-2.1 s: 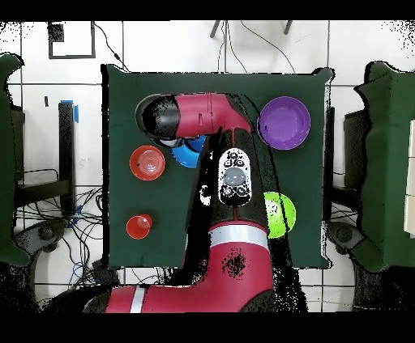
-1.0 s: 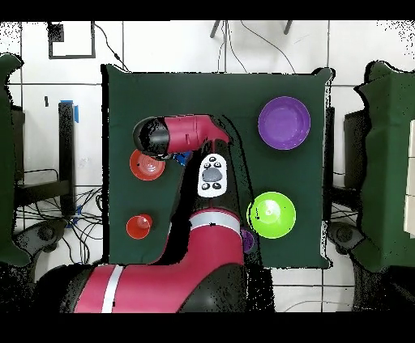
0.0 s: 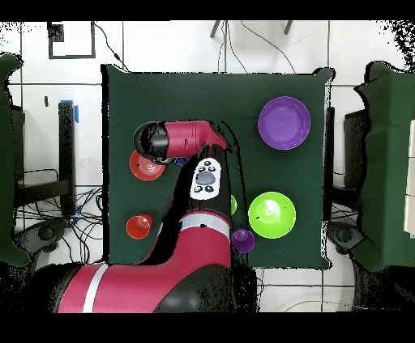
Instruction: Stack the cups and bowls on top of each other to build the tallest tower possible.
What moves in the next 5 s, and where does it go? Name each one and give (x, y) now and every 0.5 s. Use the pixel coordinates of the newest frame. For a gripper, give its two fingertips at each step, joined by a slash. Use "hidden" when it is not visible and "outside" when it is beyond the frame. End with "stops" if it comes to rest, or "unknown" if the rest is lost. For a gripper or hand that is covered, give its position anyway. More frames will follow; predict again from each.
gripper: (185, 143)/(185, 143) (187, 143)/(187, 143) (182, 140)/(192, 145) (182, 140)/(193, 145) (182, 135)/(194, 140) (180, 126)/(192, 133) (177, 122)/(189, 130) (164, 124)/(176, 132) (146, 131)/(158, 137) (137, 135)/(149, 141) (138, 134)/(150, 140)

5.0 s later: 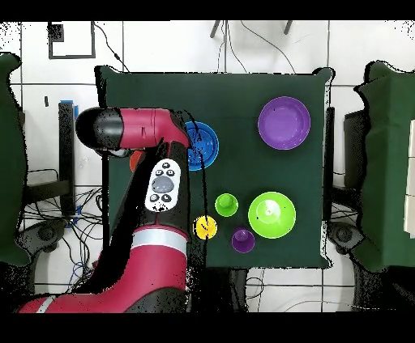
gripper: (137, 135)/(149, 141) (142, 133)/(153, 139) (139, 138)/(149, 144) (134, 138)/(144, 144) (133, 137)/(143, 144) (132, 138)/(142, 144) (130, 139)/(140, 146) (132, 145)/(142, 152) (136, 153)/(145, 160) (137, 155)/(146, 162) (138, 156)/(147, 163)

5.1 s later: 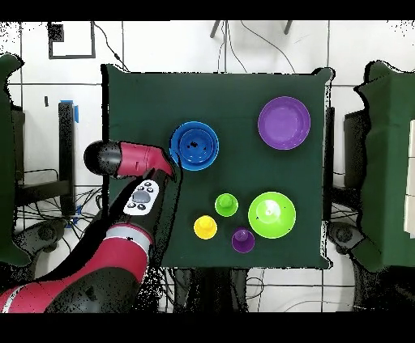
red bowl: hidden hidden hidden hidden (154, 163) hidden hidden hidden (152, 154) (160, 147) (172, 141)
gripper: (139, 156)/(148, 163) (140, 156)/(149, 163) (141, 156)/(146, 160) (143, 154)/(143, 154) (142, 155)/(142, 155) (140, 155)/(140, 155) (134, 151)/(134, 151) (128, 151)/(128, 151) (137, 146)/(137, 146) (152, 131)/(152, 131) (166, 123)/(166, 123)

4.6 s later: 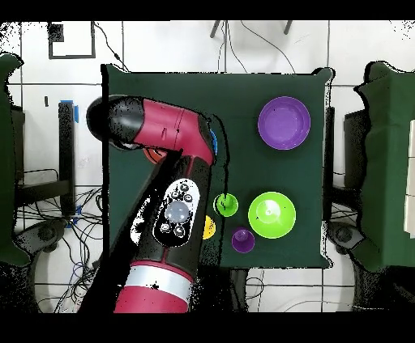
red bowl: (163, 145) (175, 140) (186, 137) (193, 137) (196, 139) (197, 141) (197, 142) (196, 143) (192, 144) stops
gripper: (155, 129)/(155, 129) (167, 122)/(167, 122) (178, 118)/(178, 118) (184, 120)/(184, 120) (186, 123)/(186, 123) (187, 128)/(187, 128) (187, 131)/(187, 131) (184, 129)/(190, 133) (183, 127)/(192, 134) (182, 125)/(192, 132) (181, 122)/(191, 129)

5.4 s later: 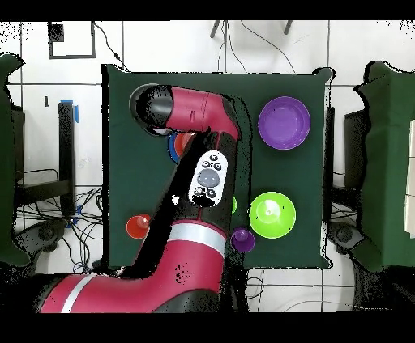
gripper: (179, 113)/(189, 122) (177, 105)/(188, 114) (183, 108)/(195, 118) (213, 103)/(224, 114) (250, 87)/(262, 97) (266, 73)/(279, 80) (259, 80)/(272, 87) (258, 83)/(271, 89) (258, 94)/(271, 101) (254, 112)/(267, 119) (245, 135)/(258, 142)

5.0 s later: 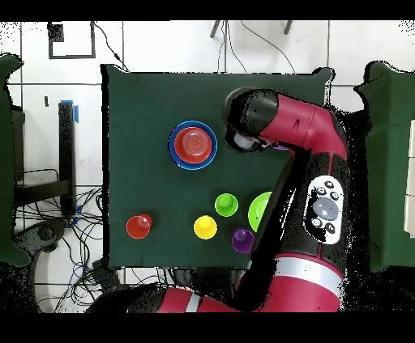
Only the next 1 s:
gripper: (245, 135)/(258, 142) (247, 155)/(259, 162) (251, 166)/(263, 174)

